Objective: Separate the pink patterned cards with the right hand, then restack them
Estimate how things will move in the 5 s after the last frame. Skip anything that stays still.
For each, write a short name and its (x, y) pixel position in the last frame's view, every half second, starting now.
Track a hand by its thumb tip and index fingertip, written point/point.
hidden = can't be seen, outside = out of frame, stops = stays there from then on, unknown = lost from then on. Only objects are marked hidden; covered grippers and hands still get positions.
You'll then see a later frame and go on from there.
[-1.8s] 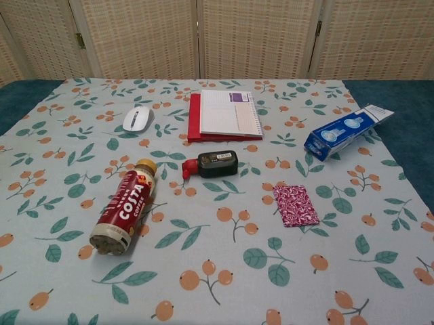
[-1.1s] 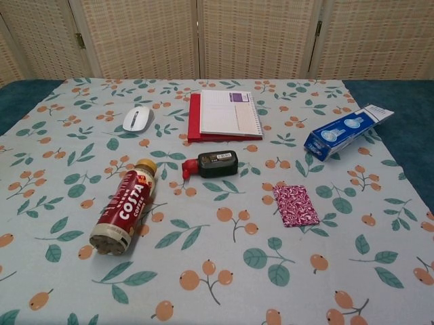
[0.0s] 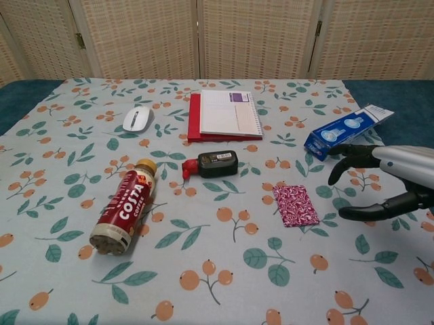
pink patterned card: (296, 205) (296, 205) (301, 204) (325, 202) (348, 199) (351, 196) (356, 191) stops
pink patterned card: (296, 205) (296, 205) (299, 205) (308, 204) (315, 202) (315, 202) (315, 202) (317, 202) (330, 202) stops
silver and black robot hand: (340, 213)/(330, 183) (308, 225)/(304, 195) (295, 232)/(294, 202) (321, 228)/(320, 199) (346, 225)/(344, 196) (342, 230)/(339, 201) (340, 214)/(338, 188) (316, 223)/(315, 197) (325, 223)/(324, 198) (336, 209)/(335, 184) (340, 207)/(340, 185)

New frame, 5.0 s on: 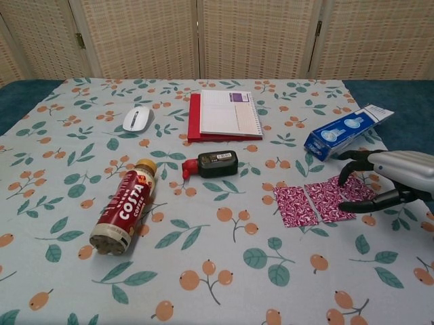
pink patterned card: (296, 206) (296, 206) (296, 206) (296, 206) (296, 206) (296, 206) (296, 206) (296, 206) (291, 207) (320, 190) (358, 177)
silver and black robot hand: (340, 207)/(340, 185) (347, 204)/(349, 182) (339, 204)/(340, 184) (330, 215)/(324, 181) (313, 226)/(300, 179) (302, 231)/(285, 182) (304, 230)/(289, 186) (302, 229)/(291, 186) (300, 228)/(288, 186) (333, 210)/(319, 170) (374, 194)/(359, 158)

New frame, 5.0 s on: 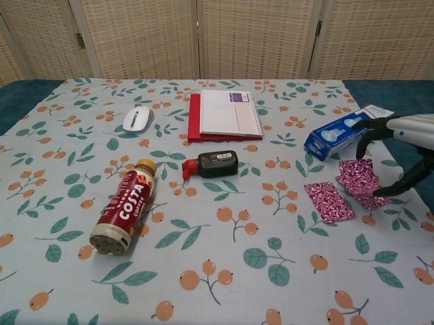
pink patterned card: (330, 202) (330, 202) (330, 202) (330, 202) (330, 202) (330, 202) (330, 202) (330, 203) (340, 191) (352, 186) (359, 185)
pink patterned card: (358, 177) (360, 185) (361, 184) (364, 188) stops
silver and black robot hand: (374, 194)/(359, 158) (376, 200)/(357, 167) (375, 202)/(353, 164) (377, 206)/(354, 166) (371, 210)/(342, 163) (351, 223)/(321, 174) (341, 225)/(315, 178) (340, 225)/(317, 182) (353, 211)/(332, 171) (365, 204)/(347, 167) (373, 203)/(354, 167)

